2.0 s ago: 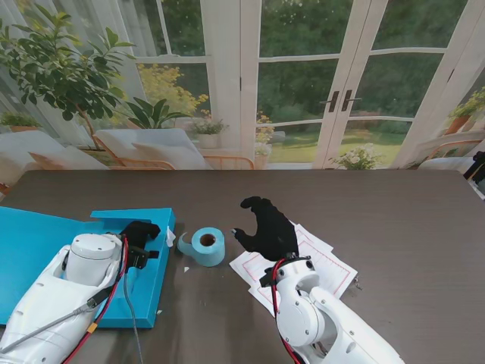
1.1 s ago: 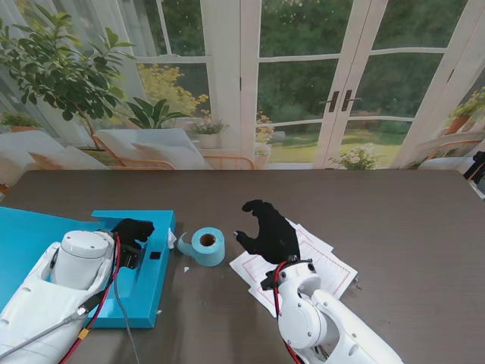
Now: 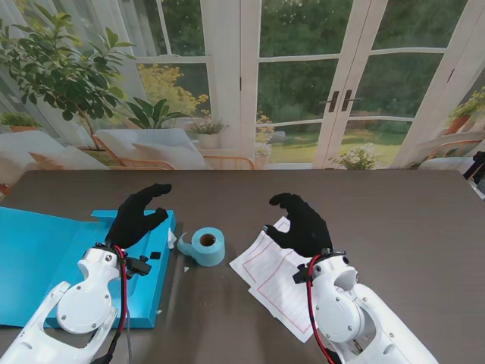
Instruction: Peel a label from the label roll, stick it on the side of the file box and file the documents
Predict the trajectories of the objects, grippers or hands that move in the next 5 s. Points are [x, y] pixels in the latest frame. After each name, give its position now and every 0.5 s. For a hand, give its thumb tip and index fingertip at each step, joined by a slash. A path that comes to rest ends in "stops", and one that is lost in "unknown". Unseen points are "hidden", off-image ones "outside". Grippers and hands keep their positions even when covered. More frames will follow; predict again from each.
red-lined paper sheet: [305, 284] [305, 284] [305, 284] [304, 284] [303, 284] [304, 284] [303, 283] [300, 280] [297, 278] stops
left hand: [165, 213]/[170, 187] [172, 220]/[178, 193] [174, 223]/[180, 197] [174, 222]/[180, 196] [175, 217]/[182, 190] [183, 218]/[193, 190] [184, 218]/[193, 190] [181, 218]/[191, 190] [181, 218]/[192, 192] stops
right hand: [264, 227]/[271, 202] [303, 247]/[304, 219] [327, 270]/[324, 235] [333, 289]/[324, 252] [335, 297]/[324, 260] [344, 298]/[328, 256] [343, 303]/[325, 259] [335, 294]/[321, 259] [332, 292]/[320, 262] [333, 295]/[318, 262] [333, 293]/[317, 258]

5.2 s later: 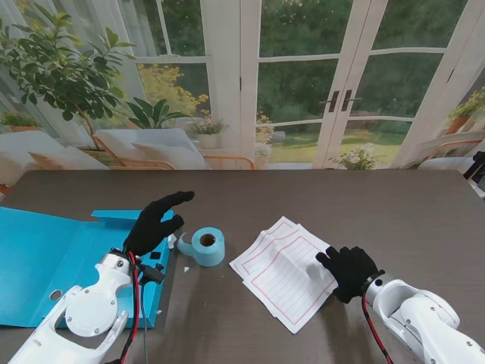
red-lined paper sheet: [296, 278] [296, 278] [295, 277] [294, 277] [293, 276] [291, 272] [287, 270] [284, 269] [282, 267] stops
right hand: [333, 292]/[317, 257] [333, 292]/[318, 258] [330, 291]/[314, 255] [328, 290]/[310, 251] [327, 290]/[309, 249] [323, 285]/[307, 249] [319, 283]/[305, 255] [316, 280]/[305, 259] [314, 275]/[304, 259] [313, 270]/[305, 256] [312, 267]/[305, 254]

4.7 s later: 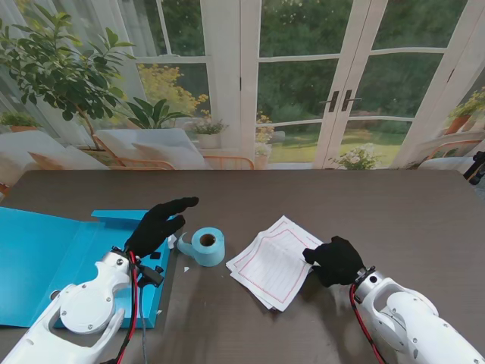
left hand: [183, 219]/[198, 199] [184, 220]/[199, 201] [185, 220]/[200, 202] [185, 221]/[201, 203] [187, 221]/[202, 205] [187, 222]/[202, 206] [188, 223]/[203, 207] stops
right hand: [312, 268]/[305, 254] [312, 266]/[305, 253] [312, 270]/[305, 252] [312, 276]/[305, 250] [309, 282]/[298, 252] [306, 280]/[295, 259] [303, 278]/[295, 263] [303, 276]/[296, 263] [300, 277]/[295, 265] [296, 278]/[293, 264] [299, 276]/[299, 269]

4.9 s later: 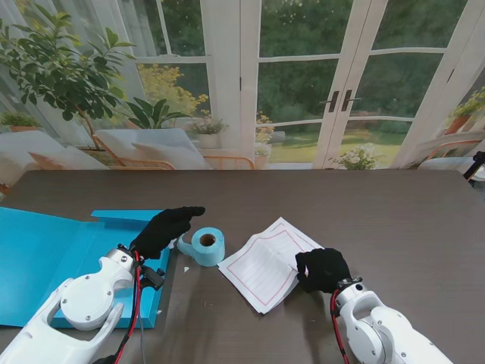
red-lined paper sheet: [272, 266] [272, 266] [271, 265] [269, 263] [269, 263] [268, 263] [267, 263] [267, 262] [268, 257] [270, 250] [271, 245]
right hand: [299, 276]/[299, 269] [299, 274]/[300, 267] [297, 273]/[296, 266] [296, 275]/[293, 257] [298, 281]/[294, 255] [294, 281]/[290, 254] [290, 279]/[287, 259] [289, 270]/[287, 258] [289, 254]/[287, 245] [288, 241]/[287, 232] [286, 233]/[286, 225]

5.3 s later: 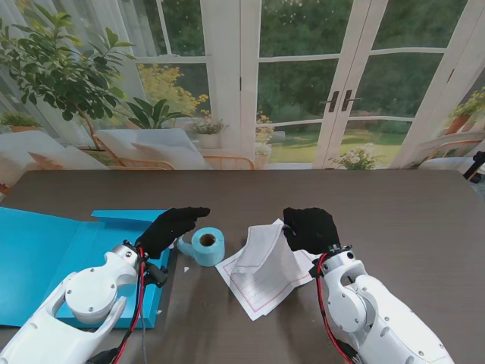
red-lined paper sheet: [271, 243] [272, 234] [271, 222] [267, 211] [258, 199] [253, 201] [250, 203] [246, 207] [242, 213] [239, 217] [235, 219]
left hand: [194, 224]/[209, 211] [198, 221]/[213, 207] [204, 220]/[217, 206] [214, 222]/[225, 208] [223, 226]/[236, 212] [221, 224]/[229, 212] [223, 223]/[226, 210] [224, 220]/[223, 207] [218, 220]/[217, 207] [210, 220]/[210, 207] [203, 218]/[204, 204]
right hand: [284, 229]/[286, 221] [284, 220]/[285, 212] [284, 208]/[286, 199] [279, 194]/[281, 185] [270, 178]/[273, 169] [264, 177]/[266, 168] [264, 179]/[265, 168] [270, 184]/[268, 170] [276, 189]/[268, 175] [278, 193]/[266, 173] [279, 197]/[267, 165]

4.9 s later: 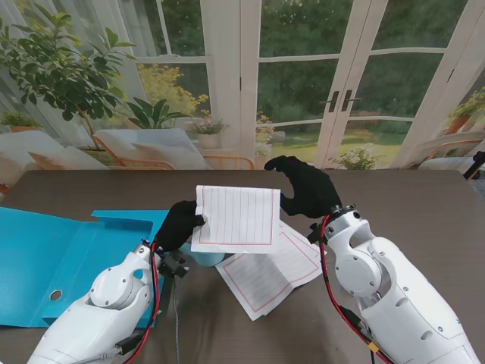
red-lined paper sheet: [236, 219] [229, 218] [198, 217] [149, 231] [123, 256] [110, 271] [97, 267] [104, 266] [107, 265] [110, 264] [114, 263]
left hand: [205, 219]/[205, 206] [197, 215]/[199, 200] [173, 208]/[172, 192] [123, 222]/[124, 204] [98, 252]/[94, 239] [88, 270]/[80, 257] [78, 281]/[67, 268] [85, 279]/[74, 262] [86, 271]/[73, 255] [91, 268]/[73, 249] [92, 262]/[72, 244]
right hand: [279, 196]/[265, 167] [279, 198]/[273, 160] [290, 197]/[286, 159] [292, 200]/[288, 163] [291, 209]/[287, 174] [291, 216]/[288, 182] [290, 219]/[287, 187] [290, 221]/[286, 189] stops

